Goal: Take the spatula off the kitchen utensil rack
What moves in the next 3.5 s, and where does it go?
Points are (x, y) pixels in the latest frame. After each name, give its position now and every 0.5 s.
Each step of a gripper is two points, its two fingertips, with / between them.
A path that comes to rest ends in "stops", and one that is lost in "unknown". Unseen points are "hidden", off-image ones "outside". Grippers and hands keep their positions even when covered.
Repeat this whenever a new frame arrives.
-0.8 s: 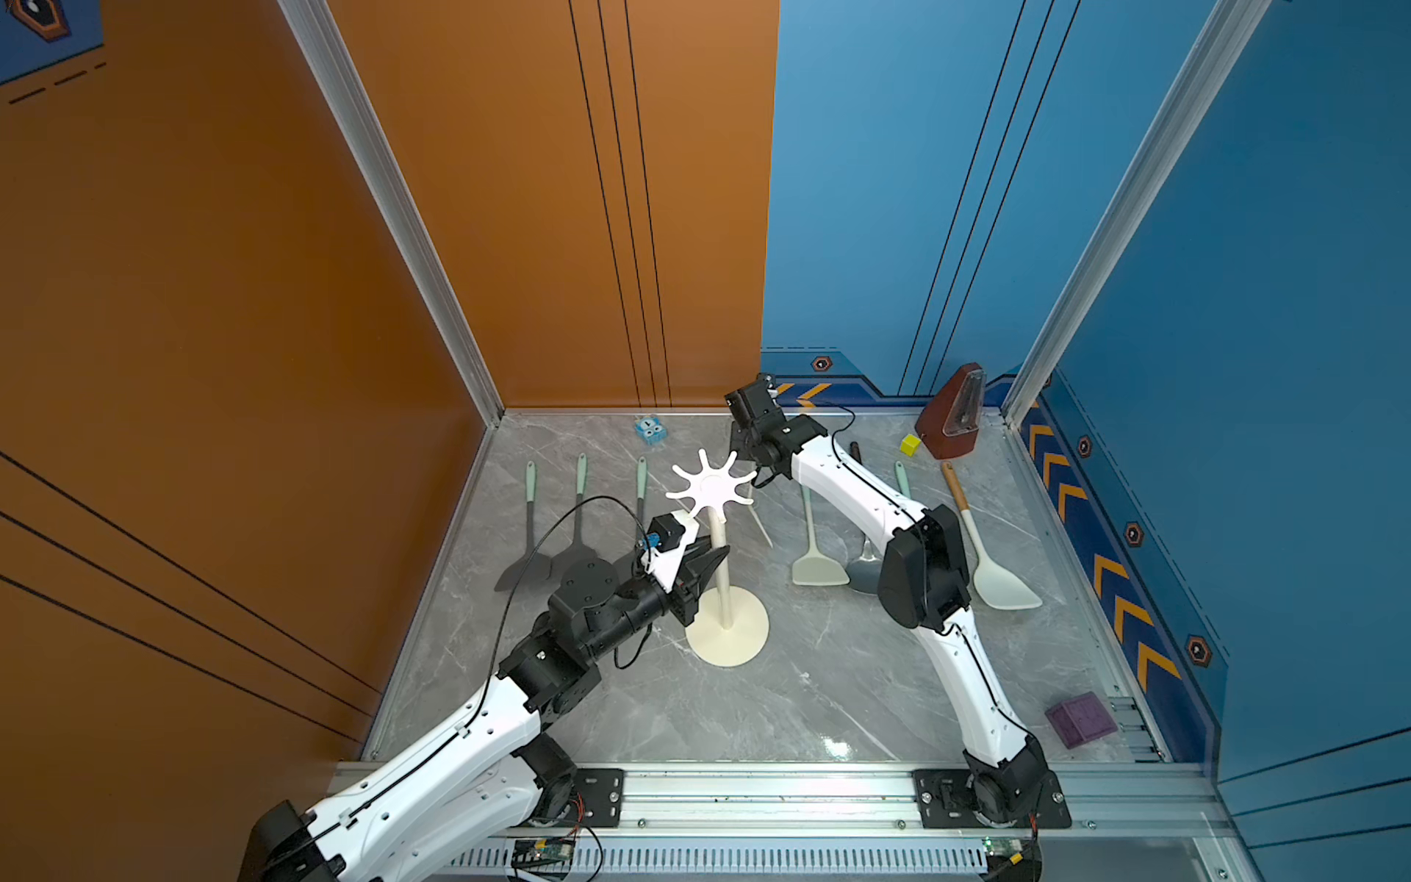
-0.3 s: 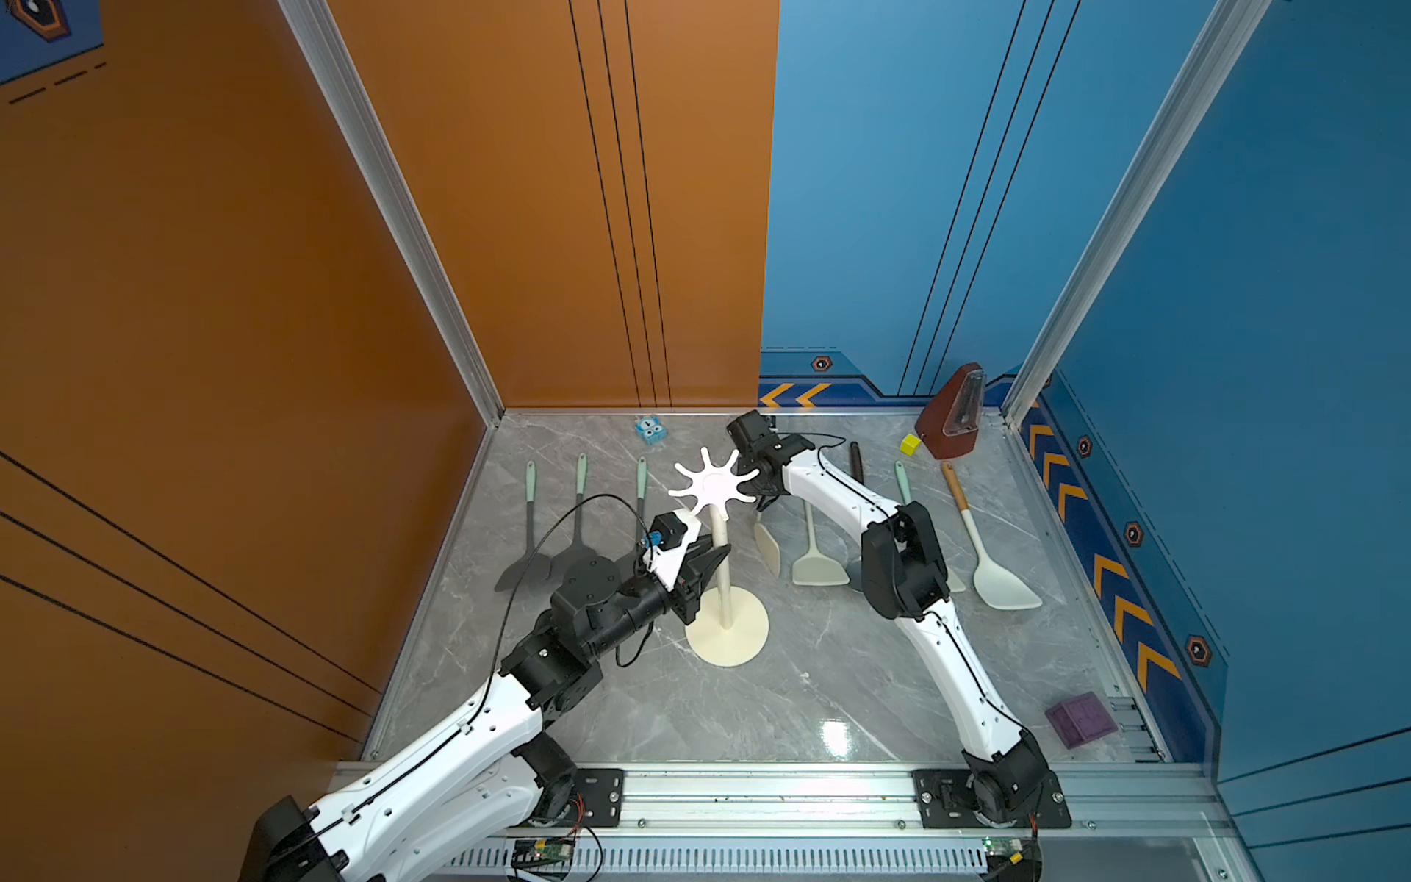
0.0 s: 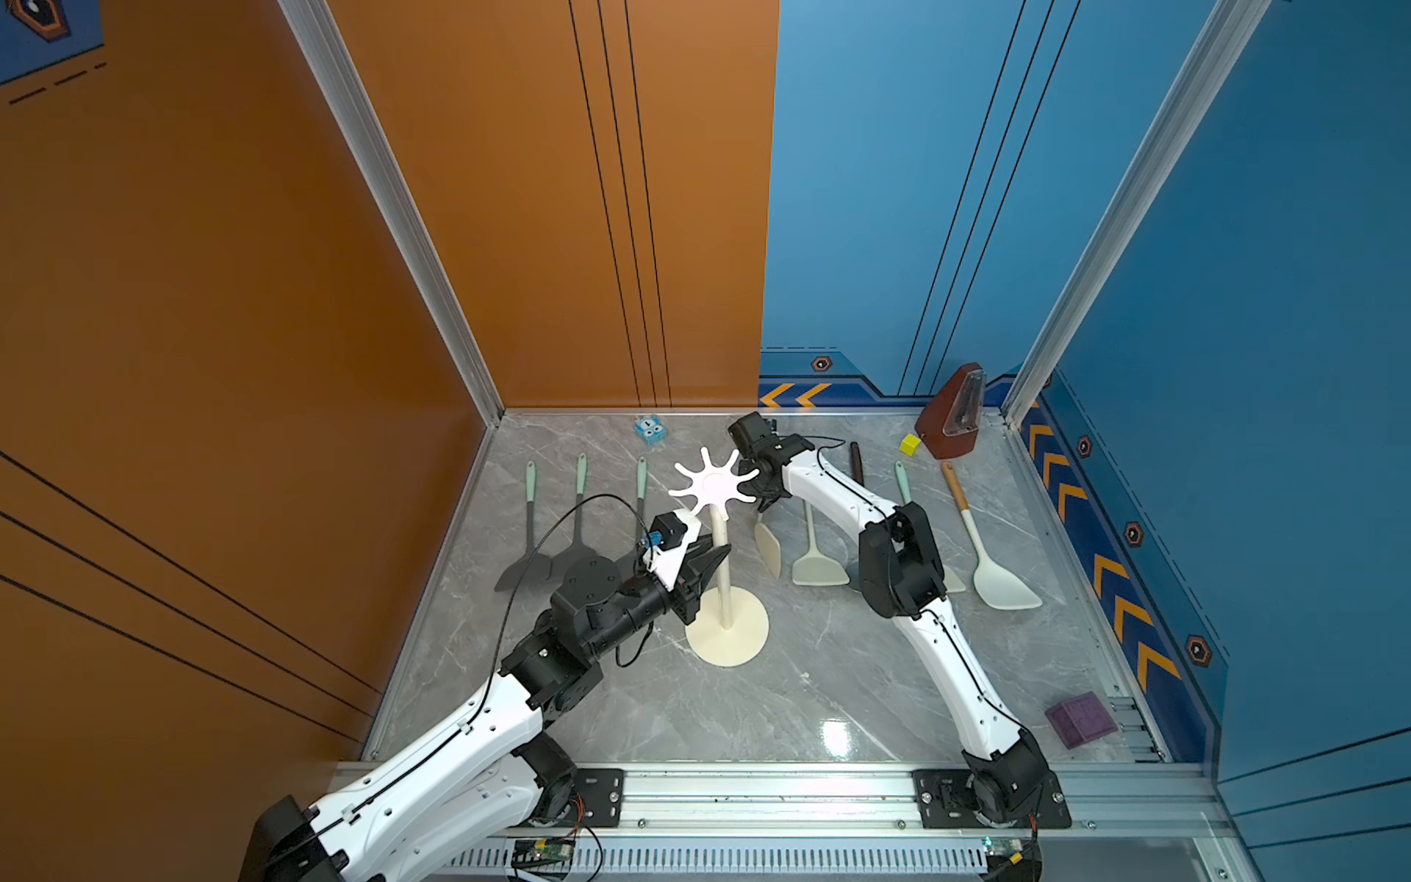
robot's left gripper: (720, 537)/(728, 546) (719, 537)/(728, 546) (707, 527)/(730, 548) (667, 526)/(718, 568) (584, 534)/(645, 545) (512, 535)/(569, 519) (545, 546)/(599, 543) (571, 535)/(622, 540)
robot's right gripper: (758, 485)/(763, 486) (750, 486)/(758, 487) (748, 485)/(753, 486) (736, 486)/(763, 488) (774, 439)/(825, 444) (920, 506)/(977, 520) (937, 512)/(996, 526) (921, 526)/(977, 534)

